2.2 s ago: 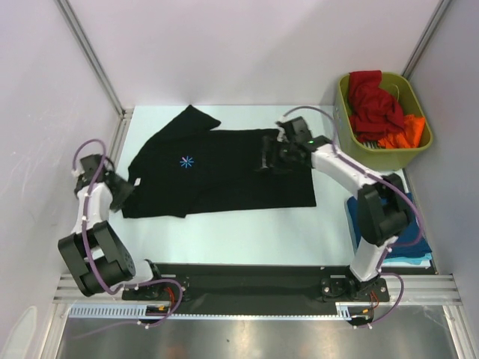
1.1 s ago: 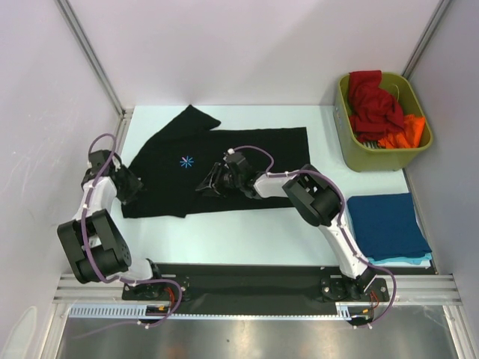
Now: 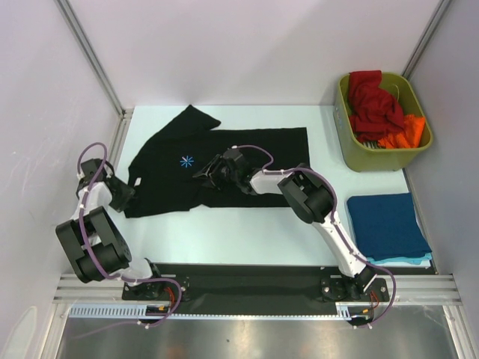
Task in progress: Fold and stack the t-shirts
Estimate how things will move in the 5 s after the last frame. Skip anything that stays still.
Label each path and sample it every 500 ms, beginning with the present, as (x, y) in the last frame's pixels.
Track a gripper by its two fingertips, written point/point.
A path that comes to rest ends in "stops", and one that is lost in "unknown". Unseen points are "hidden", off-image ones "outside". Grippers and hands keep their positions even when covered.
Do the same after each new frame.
robot's left gripper: (128, 205)/(134, 197) (130, 212)/(135, 205) (128, 211)/(132, 206) (128, 211)/(132, 206) (127, 211)/(132, 205) (122, 209)/(129, 199) (144, 201)/(149, 194) (149, 208)/(153, 203) (150, 206)/(151, 205) (149, 201)/(149, 201) (146, 170)/(146, 170)
robot's right gripper: (196, 176)/(201, 183) (191, 187)/(199, 194) (187, 195)/(194, 200) (187, 191)/(187, 192) (186, 181)/(187, 181) (185, 164)/(192, 171) (199, 188)/(208, 191) (197, 186)/(202, 188) (193, 186)/(199, 188) (193, 190)/(194, 190) (194, 168)/(194, 168)

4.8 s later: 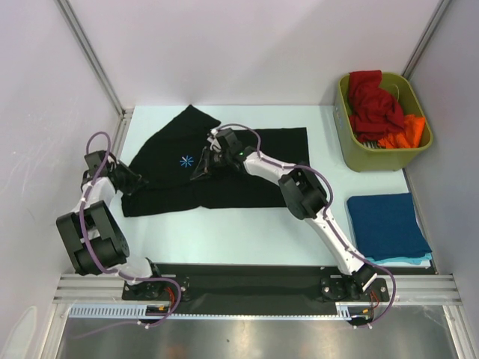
robot's left gripper: (146, 182)/(146, 182) (150, 161)/(150, 161) (146, 155)/(152, 144) (157, 177)/(160, 172) (141, 204)/(144, 199) (134, 212)/(137, 207) (125, 215)/(129, 208) (122, 219)/(133, 204) (127, 223)/(138, 207) (125, 217)/(133, 203) (125, 214)/(131, 204)
robot's right gripper: (193, 178)/(193, 178) (194, 156)/(195, 157) (201, 150)/(205, 156) (200, 149)/(205, 153) (178, 171)/(180, 172) (185, 168)/(187, 168) (206, 142)/(208, 142) (243, 122)/(253, 125) (292, 198)/(309, 204) (307, 202)/(320, 213) (306, 198)/(317, 209)

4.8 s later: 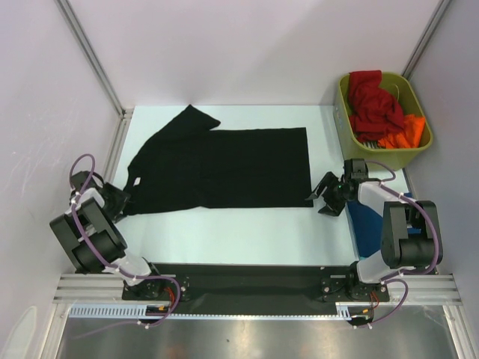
black t-shirt: (214, 167) (213, 169) (213, 172) (213, 175) (216, 181) (218, 186) stops
robot's left gripper: (125, 216)/(132, 203) (126, 212)/(129, 206) (127, 210)/(127, 210) (120, 222)/(120, 222) (111, 243)/(123, 224) (129, 203)/(143, 188) (142, 135)/(156, 128) (140, 137)/(154, 131) (135, 145)/(152, 136) (149, 145)/(163, 140) (157, 143)/(167, 141)
robot's right gripper: (307, 198)/(319, 210) (307, 200)/(314, 208) (308, 203)/(309, 203) (314, 216)/(315, 216) (318, 227)/(321, 229) (310, 176)/(333, 185) (297, 137)/(308, 140) (304, 145)/(313, 148) (309, 146)/(311, 147) stops

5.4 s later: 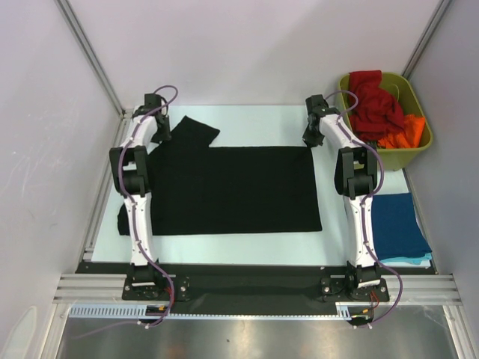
robot's left gripper: (161, 143)/(168, 143) (167, 142)/(167, 142) (160, 129)/(160, 129) (155, 136)/(171, 135) (151, 151)/(166, 149) (154, 137)/(167, 135) (161, 139)/(172, 138) (169, 139)/(170, 139) (170, 137)/(170, 137) (162, 127)/(162, 127) (155, 139)/(155, 139)

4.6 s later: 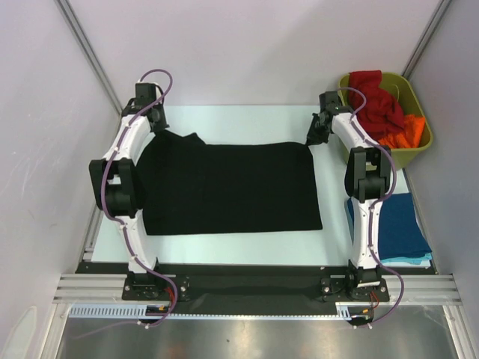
black t-shirt: (219, 187) (220, 191) (220, 197) (219, 200) stops
robot's left gripper: (161, 129)/(161, 129) (152, 144)/(152, 144) (147, 165)/(147, 165) (147, 178)/(147, 178) (146, 187)/(146, 187) (147, 192)/(147, 192) (151, 189)/(164, 185) (210, 173)/(222, 172) (210, 191)/(217, 190) (195, 190)/(208, 188) (184, 163)/(195, 161)
robot's right gripper: (308, 144)/(309, 144) (312, 156)/(312, 156) (315, 165)/(315, 165) (313, 176)/(313, 176) (313, 178)/(314, 178) (314, 178)/(314, 178) (309, 171)/(319, 174) (276, 168)/(284, 171) (282, 176)/(290, 180) (284, 184)/(291, 188) (284, 184)/(291, 188)

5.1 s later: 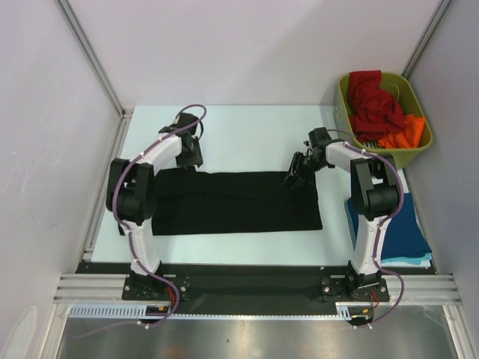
black t-shirt: (219, 202) (219, 202) (219, 202) (220, 202) (220, 203) (221, 203) (215, 204) (198, 205) stops
robot's left gripper: (187, 168)/(198, 166) (188, 169)/(198, 167) (190, 165)/(190, 165) (180, 179)/(180, 179) (181, 208)/(181, 208) (175, 229)/(193, 219) (143, 210)/(160, 198) (138, 224)/(148, 211) (137, 220)/(148, 205) (138, 215)/(148, 202) (136, 214)/(146, 201)
robot's right gripper: (283, 184)/(291, 188) (283, 184)/(291, 189) (283, 184)/(291, 189) (283, 185)/(291, 189) (283, 185)/(291, 189) (283, 185)/(291, 189) (264, 188)/(275, 192) (211, 211)/(221, 214) (256, 196)/(270, 199) (255, 195)/(262, 196) (250, 193)/(254, 193)

